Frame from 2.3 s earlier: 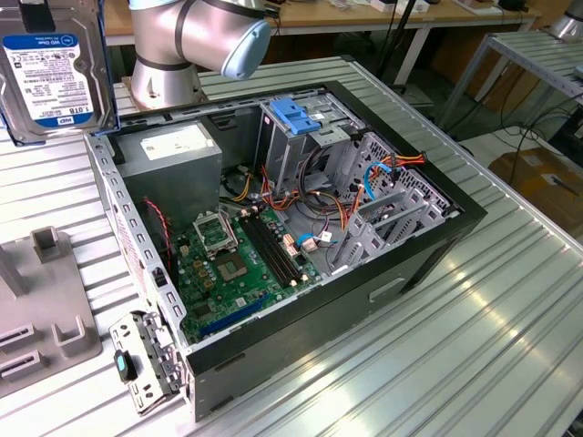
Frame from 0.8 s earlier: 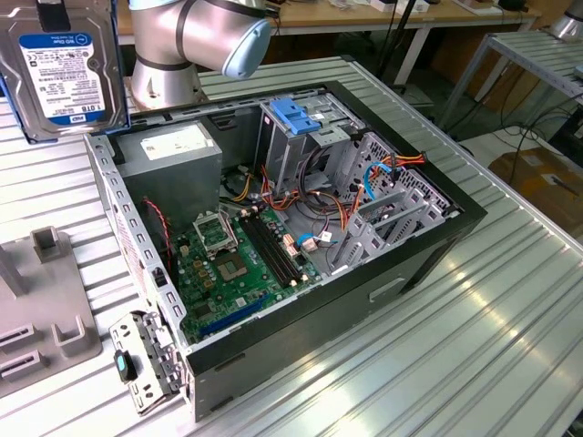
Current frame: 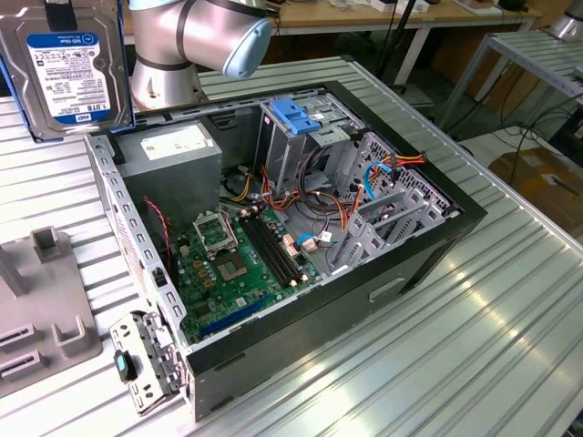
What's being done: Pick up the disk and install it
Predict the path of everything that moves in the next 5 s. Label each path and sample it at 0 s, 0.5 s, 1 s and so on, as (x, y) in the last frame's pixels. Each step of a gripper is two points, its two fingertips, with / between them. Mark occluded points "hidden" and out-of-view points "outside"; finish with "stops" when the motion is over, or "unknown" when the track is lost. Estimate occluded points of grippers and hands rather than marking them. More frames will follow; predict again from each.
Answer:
hard disk in blue caddy: (68, 62) (70, 61) (74, 61) (81, 60) (98, 59) (105, 58) (109, 58) (115, 57) (124, 56) (132, 56) (136, 56)
gripper: (60, 20)/(66, 34) (64, 20)/(70, 33) (64, 20)/(70, 33) (76, 19)/(82, 32) (93, 18)/(100, 31) (102, 18)/(109, 30) (103, 18)/(109, 30) (108, 17)/(115, 30) (120, 17)/(127, 29) (128, 16)/(136, 28) (135, 16)/(143, 28)

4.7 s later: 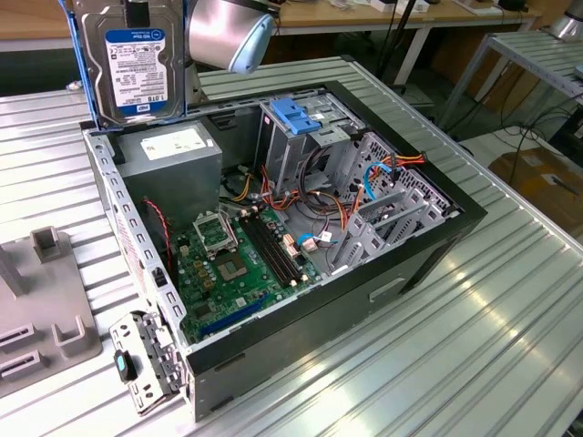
hard disk in blue caddy: (135, 56) (137, 56) (141, 55) (148, 54) (165, 53) (185, 52) (205, 50) (217, 49) (220, 49) stops
gripper: (131, 16)/(139, 28) (136, 16)/(143, 28) (136, 16)/(144, 28) (144, 15)/(152, 27) (162, 15)/(170, 26) (183, 14)/(192, 25) (205, 13)/(214, 23) (218, 12)/(227, 22) (222, 12)/(232, 22) stops

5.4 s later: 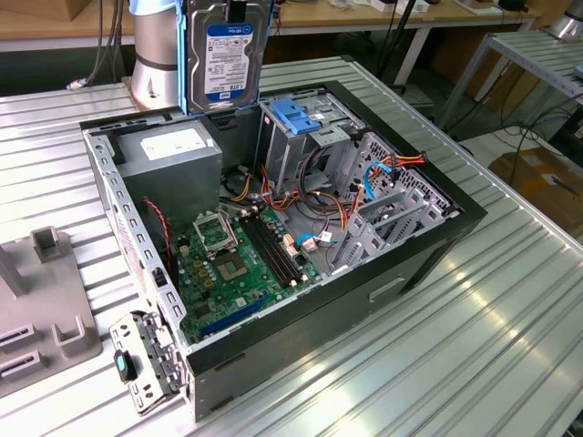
hard disk in blue caddy: (224, 48) (229, 48) (233, 48) (236, 48) (239, 47) (240, 47) (241, 47) (242, 47) (243, 47) (245, 47) (250, 47)
gripper: (226, 12)/(235, 22) (228, 11)/(237, 22) (234, 11)/(244, 21) (238, 11)/(247, 21) (240, 11)/(249, 21) (242, 11)/(251, 21) (243, 11)/(252, 21) (243, 11)/(253, 21) (243, 11)/(253, 21) (247, 10)/(256, 20) (251, 10)/(261, 20)

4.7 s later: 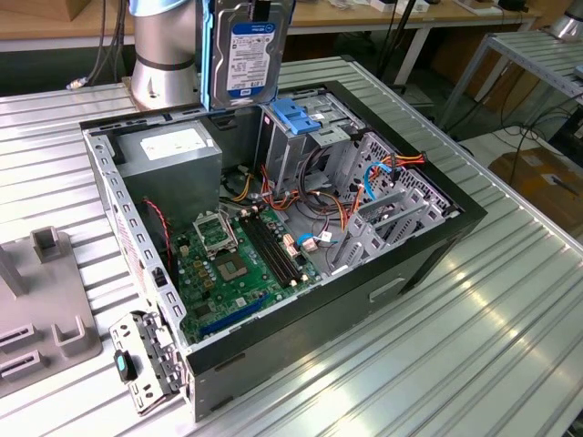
hard disk in blue caddy: (247, 47) (252, 47) (259, 46) (267, 46) (268, 46) (270, 45) (276, 45) (279, 45) stops
gripper: (249, 10)/(258, 20) (254, 10)/(264, 20) (260, 10)/(270, 19) (270, 9)/(280, 19) (272, 9)/(282, 19) (273, 9)/(283, 19) (276, 9)/(286, 18) (283, 8)/(293, 18) stops

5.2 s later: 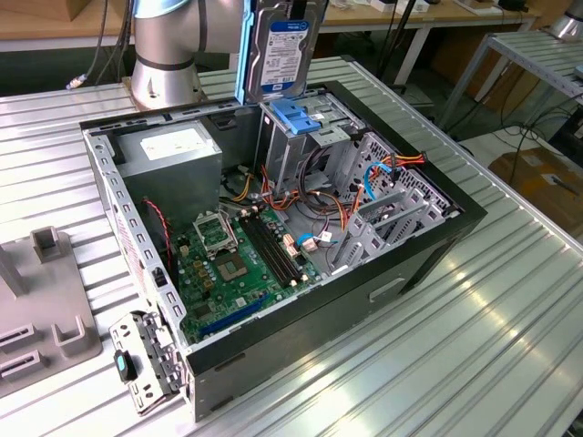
hard disk in blue caddy: (281, 45) (287, 44) (293, 44) (299, 43) (304, 43) (310, 43) (314, 43) (317, 45) (319, 47) stops
gripper: (285, 8)/(295, 18) (287, 8)/(297, 18) (294, 8)/(305, 17) (302, 7)/(313, 16) (310, 7)/(320, 16) (317, 7)/(327, 16) (319, 7)/(329, 15) (322, 9)/(332, 18) (325, 12)/(336, 21) stops

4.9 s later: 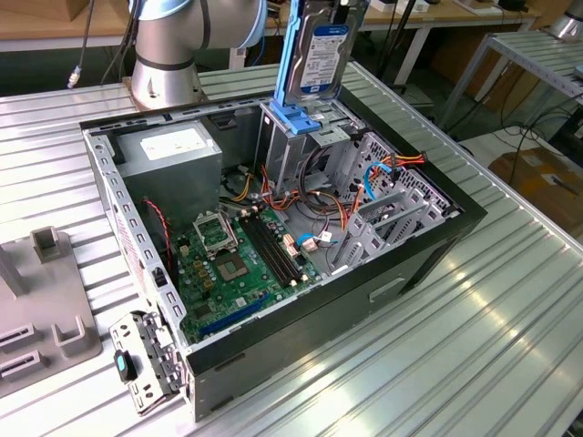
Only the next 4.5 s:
hard disk in blue caddy: (321, 48) (322, 49) (324, 51) (326, 53) (328, 55) (331, 57) (333, 59) (335, 60) stops
gripper: (326, 13)/(337, 21) (328, 14)/(338, 23) (330, 15)/(340, 24) (332, 17)/(343, 26) (334, 19)/(345, 28) (337, 21)/(348, 30) (339, 23)/(350, 32) (341, 24)/(353, 34) stops

